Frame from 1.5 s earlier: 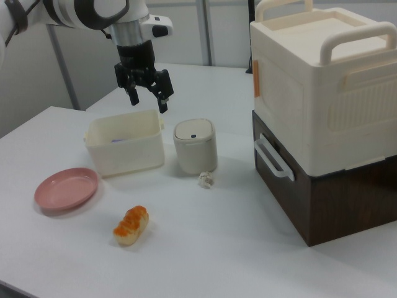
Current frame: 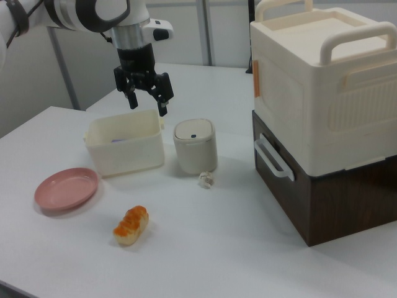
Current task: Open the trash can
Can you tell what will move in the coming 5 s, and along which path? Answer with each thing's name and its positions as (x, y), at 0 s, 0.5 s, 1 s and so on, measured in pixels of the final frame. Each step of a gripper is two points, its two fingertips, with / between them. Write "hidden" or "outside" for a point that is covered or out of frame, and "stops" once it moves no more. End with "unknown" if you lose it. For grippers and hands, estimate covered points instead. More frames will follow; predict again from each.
gripper: (163, 114)/(136, 108) (163, 115)/(136, 109) (164, 116)/(136, 109) (163, 116)/(136, 110) (163, 116)/(136, 110) (163, 116)/(136, 110) (163, 116)/(136, 110) (163, 116)/(136, 110) (156, 119)/(147, 117) (164, 117)/(164, 117) (183, 119)/(183, 119)

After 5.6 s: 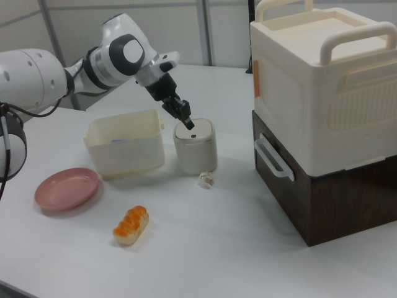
small white trash can: (195, 147) (195, 147) (195, 147) (195, 147) (195, 147) (195, 144) (195, 138) stops
gripper: (192, 127)/(192, 127) (196, 131)/(196, 131) (196, 134)/(196, 134) (198, 134)/(198, 134) (198, 134)/(198, 134) (198, 134)/(198, 134) (197, 120)/(197, 120) (197, 107)/(197, 106) (173, 120)/(173, 120) (157, 105)/(157, 105) (151, 104)/(151, 104)

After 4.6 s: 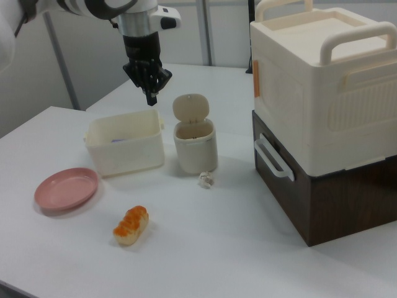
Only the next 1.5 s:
gripper: (153, 104)/(153, 104) (150, 105)/(149, 104) (148, 108)/(141, 106) (156, 107)/(129, 99)

